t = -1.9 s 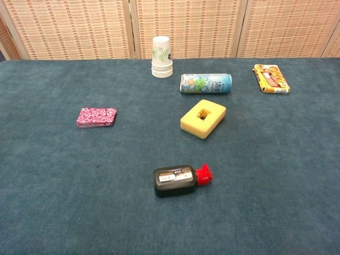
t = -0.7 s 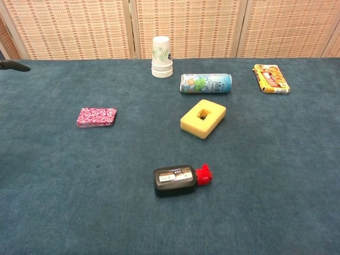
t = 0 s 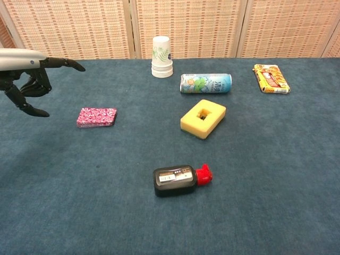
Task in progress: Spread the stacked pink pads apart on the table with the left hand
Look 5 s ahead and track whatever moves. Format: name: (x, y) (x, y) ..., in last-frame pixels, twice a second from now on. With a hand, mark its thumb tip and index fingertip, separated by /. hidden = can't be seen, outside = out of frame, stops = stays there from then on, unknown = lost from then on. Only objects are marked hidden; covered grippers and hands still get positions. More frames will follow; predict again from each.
left hand: (49, 115)/(84, 70) (88, 99)/(89, 88) (106, 109)/(117, 94) (120, 115)/(133, 98) (116, 121)/(132, 100) (104, 124)/(119, 101) (99, 125)/(111, 103) (98, 126)/(107, 106) (98, 126)/(106, 105) (92, 129)/(99, 108) (94, 127)/(100, 108)

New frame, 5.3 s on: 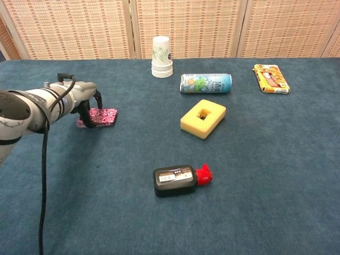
pink patterned pad: (98, 116) (98, 114) (75, 106) (44, 112) (37, 124) (38, 126) (38, 126) (38, 126) (38, 126) (38, 126) hidden
left hand: (95, 125)/(100, 108) (95, 124)/(100, 107) (71, 116)/(79, 98) (39, 123)/(49, 104) (31, 132)/(43, 112) (49, 126)/(63, 103) (86, 118)/(101, 93) (96, 129)/(110, 100) (98, 131)/(108, 112) (100, 129)/(109, 110) (101, 128)/(108, 112)

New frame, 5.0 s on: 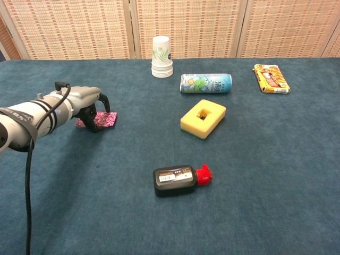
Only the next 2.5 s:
pink patterned pad: (96, 119) (97, 119) (77, 117) (33, 132) (15, 146) (13, 148)
left hand: (101, 128)/(108, 112) (103, 127)/(109, 111) (81, 127)/(90, 109) (36, 144)/(47, 122) (18, 157)/(28, 137) (13, 161)/(28, 123)

